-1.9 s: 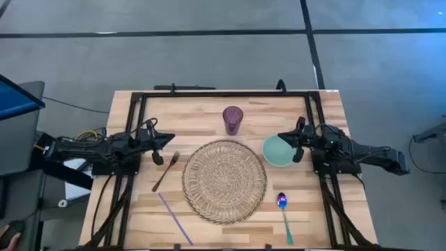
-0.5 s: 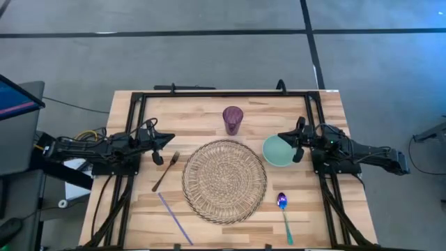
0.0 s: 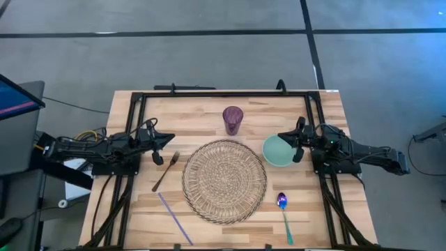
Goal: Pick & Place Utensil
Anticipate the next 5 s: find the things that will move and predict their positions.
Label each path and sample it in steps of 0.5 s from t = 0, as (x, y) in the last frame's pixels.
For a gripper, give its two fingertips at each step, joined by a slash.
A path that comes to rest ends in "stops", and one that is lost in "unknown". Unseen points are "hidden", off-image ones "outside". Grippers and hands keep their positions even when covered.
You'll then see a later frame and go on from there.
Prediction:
robot's left gripper: (175, 135)/(175, 136) (175, 135)/(175, 136) (175, 135)/(175, 136) (175, 135)/(175, 136) (175, 135)/(175, 136) (175, 135)/(175, 135) (174, 133)/(174, 134) (168, 128)/(168, 129) (179, 119)/(181, 124) (184, 118)/(187, 125) (186, 119)/(188, 125)
robot's right gripper: (278, 134)/(278, 134) (278, 134)/(278, 134) (278, 134)/(278, 134) (278, 134)/(278, 134) (278, 134)/(278, 134) (279, 133)/(279, 133) (287, 118)/(287, 118) (292, 114)/(292, 114) (275, 124)/(275, 119) (258, 162)/(257, 156) (268, 166)/(271, 161)

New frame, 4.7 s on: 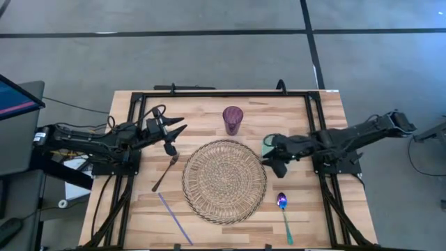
green bowl: (279, 151) (279, 151) (278, 151) (273, 152) (257, 150) (241, 156) (230, 168) (221, 181) (226, 191) stops
robot's left gripper: (184, 118)/(187, 125) (186, 120)/(188, 125) (186, 120)/(189, 125) (186, 120)/(189, 125) (186, 120)/(189, 125) (188, 121)/(191, 127) (189, 122)/(191, 127) (191, 123)/(193, 128) (194, 125)/(196, 131) stops
robot's right gripper: (261, 163)/(263, 158) (268, 167)/(271, 162) (269, 166)/(271, 163) (265, 165)/(266, 164) (253, 163)/(253, 163) (243, 176)/(243, 175) (232, 187)/(232, 186) (229, 201)/(229, 201) (233, 211)/(232, 211) (231, 208)/(230, 205) (230, 208)/(230, 203)

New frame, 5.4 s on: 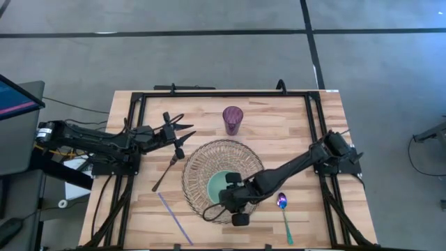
iridescent spoon: (285, 216) (285, 216) (285, 216) (285, 216) (285, 216) (285, 216) (285, 217) (284, 223) (273, 220) (256, 206) (247, 198)
robot's left gripper: (194, 126)/(196, 131) (194, 126)/(196, 131) (194, 126)/(196, 131) (194, 125)/(196, 131) (194, 125)/(196, 131) (194, 125)/(196, 131) (194, 125)/(196, 131) (194, 125)/(196, 131) (194, 125)/(196, 131) (196, 130)/(197, 136) (201, 169)/(199, 172)
robot's right gripper: (227, 208)/(226, 201) (237, 210)/(237, 204) (266, 208)/(268, 202) (282, 206)/(286, 202) (282, 217)/(286, 214) (284, 220)/(288, 217) (286, 223)/(290, 220) (287, 226)/(288, 225) (279, 225)/(279, 225) (259, 208)/(259, 207) (250, 202)/(250, 201)

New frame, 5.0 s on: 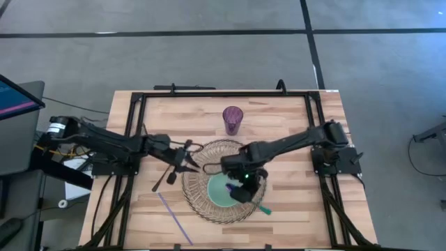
iridescent spoon: (247, 198) (245, 202) (240, 196) (237, 194) (234, 193) (233, 194) stops
robot's left gripper: (201, 169)/(199, 172) (203, 183)/(203, 184) (211, 189)/(211, 189) (213, 187)/(213, 187) (213, 187)/(212, 187) (213, 187)/(212, 187) (213, 187)/(212, 187) (213, 187)/(213, 187) (210, 181)/(210, 181) (207, 178)/(205, 182) (213, 168)/(212, 171)
robot's right gripper: (250, 202)/(250, 201) (247, 205)/(247, 204) (242, 200)/(242, 199) (239, 197)/(239, 197) (236, 198)/(237, 197) (236, 197)/(237, 197) (234, 194)/(235, 193) (232, 193)/(233, 192) (233, 186)/(233, 184) (239, 172)/(239, 170) (237, 174)/(236, 171)

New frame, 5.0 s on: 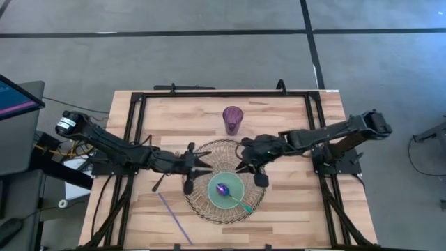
dark metal fork: (167, 171) (167, 171) (167, 171) (167, 171) (167, 171) (181, 180) (196, 189) (203, 192) (208, 193) (209, 192) (213, 191)
robot's left gripper: (213, 168)/(212, 171) (194, 155)/(195, 158) (173, 163)/(175, 166) (166, 168)/(168, 171) (167, 168)/(169, 171) (178, 172)/(178, 172) (198, 188)/(198, 188) (210, 193)/(210, 194) (210, 193)/(211, 194) (212, 191)/(212, 191) (213, 190)/(214, 190)
robot's right gripper: (237, 174)/(236, 171) (236, 171)/(235, 169) (237, 180)/(236, 177) (236, 183)/(235, 180) (234, 176)/(233, 173) (234, 176)/(233, 174) (234, 176)/(233, 174) (233, 178)/(232, 175) (228, 183)/(227, 181) (223, 187)/(222, 185) (223, 185)/(222, 183)

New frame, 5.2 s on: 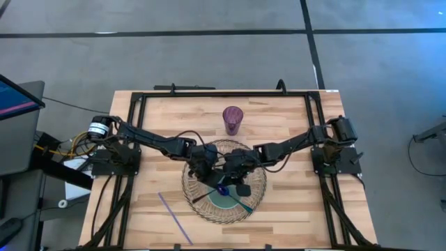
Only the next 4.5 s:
robot's left gripper: (215, 188)/(216, 188) (222, 187)/(223, 187) (222, 186)/(223, 187) (218, 179)/(217, 181) (204, 169)/(203, 172) (200, 168)/(200, 170) (200, 164)/(200, 166) stops
robot's right gripper: (223, 186)/(222, 184) (224, 186)/(223, 184) (222, 185)/(221, 183) (216, 179)/(215, 177) (214, 167)/(213, 165) (226, 133)/(226, 130) (233, 122)/(234, 120) (231, 125)/(232, 123) (230, 125)/(231, 123) (227, 126)/(228, 123)

